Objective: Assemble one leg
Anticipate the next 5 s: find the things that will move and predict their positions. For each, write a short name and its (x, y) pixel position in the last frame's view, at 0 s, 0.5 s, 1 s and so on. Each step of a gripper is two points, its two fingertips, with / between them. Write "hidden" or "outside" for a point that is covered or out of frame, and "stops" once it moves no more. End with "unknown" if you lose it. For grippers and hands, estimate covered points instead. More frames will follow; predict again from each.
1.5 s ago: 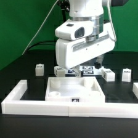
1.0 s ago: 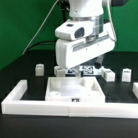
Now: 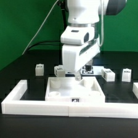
white square tabletop: (74, 91) (74, 91) (74, 91) (74, 91) (74, 91) (71, 91) (84, 92) (107, 94) (112, 94) stops
gripper: (79, 79)/(87, 71) (78, 80)/(84, 72) (75, 83)/(76, 75) (75, 88)/(76, 79) (76, 85)/(76, 81) (76, 84)/(76, 83) (87, 84)/(87, 83) (108, 87)/(107, 86) (112, 86)/(111, 85) (112, 89)/(110, 83) (112, 91)/(110, 82)

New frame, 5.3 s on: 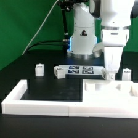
white table leg with tags: (127, 75) (127, 75) (127, 75) (127, 75) (127, 75) (127, 75) (127, 75) (127, 75) (127, 75) (128, 75) (128, 73)
gripper: (113, 81)/(113, 73) (111, 72)/(116, 66) (106, 70)/(121, 66) (112, 68)/(131, 68) (115, 68)/(134, 68) (114, 67)/(133, 68) (117, 68)/(135, 69) (119, 71)/(137, 72) (120, 72)/(137, 72) (124, 72)/(132, 72) (125, 68)/(133, 68)

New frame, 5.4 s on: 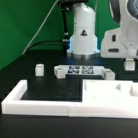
white table leg with tags: (129, 64) (132, 68) (132, 60) (134, 58) (130, 63) (129, 64) (133, 70) (137, 77) (135, 78) (135, 81) (136, 83)
gripper: (126, 61)/(134, 61) (128, 64)/(137, 64) (127, 54)/(136, 53) (129, 53)/outside (122, 59)/(131, 58) (123, 58)/(133, 57) (126, 64)/(136, 63) (131, 71)/outside (130, 72)/outside (129, 74)/outside (130, 76)/outside

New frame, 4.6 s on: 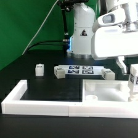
white table leg with tags: (136, 81) (137, 83) (137, 82) (137, 82) (136, 84) (135, 87) stops
gripper: (129, 74)/outside (130, 77)/outside (132, 75)/outside (131, 74)/outside (128, 79)/outside (128, 81)/(137, 80) (121, 81)/outside (121, 75)/outside (123, 77)/outside (123, 77)/outside (122, 78)/outside

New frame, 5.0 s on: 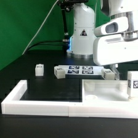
gripper: (122, 78)/outside (119, 80)/outside (123, 81)/outside (128, 81)/outside (128, 80)/outside (128, 80)/(137, 80) (133, 80)/outside (131, 79)/outside (126, 81)/outside (124, 83)/outside (129, 83)/outside

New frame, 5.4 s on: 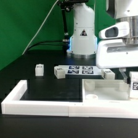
gripper: (130, 83)/outside (131, 83)/outside (134, 82)/outside (132, 81)/outside (126, 83)/outside (125, 83)/outside (131, 83)/outside (131, 83)/outside (131, 82)/outside (134, 82)/outside (128, 82)/outside

